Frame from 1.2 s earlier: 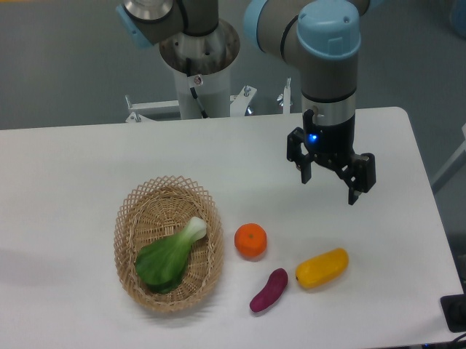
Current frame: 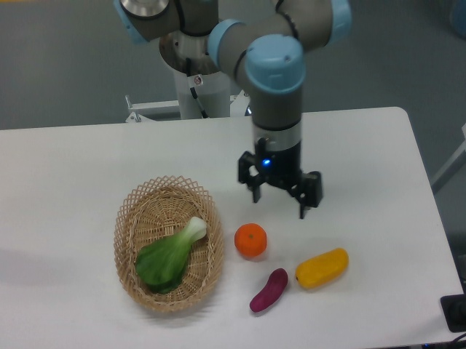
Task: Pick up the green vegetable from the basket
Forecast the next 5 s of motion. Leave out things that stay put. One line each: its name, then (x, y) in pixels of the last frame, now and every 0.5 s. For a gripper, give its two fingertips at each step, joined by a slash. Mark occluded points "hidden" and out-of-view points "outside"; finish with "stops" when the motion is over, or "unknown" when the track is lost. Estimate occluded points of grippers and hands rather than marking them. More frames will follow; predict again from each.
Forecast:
green bok choy: (168, 257) (168, 257) (168, 257) (168, 257) (168, 257) (169, 258) (182, 259) (194, 261) (245, 250) (276, 239) (286, 234)
gripper: (301, 215)/(259, 200) (239, 233)/(198, 219) (207, 234)/(175, 214) (200, 237)/(170, 217) (201, 243)/(171, 223) (193, 240)/(179, 230) (194, 241)/(181, 232) (220, 239)/(205, 230) (277, 227)/(261, 217) (308, 213)/(291, 202) (315, 210)/(298, 199)

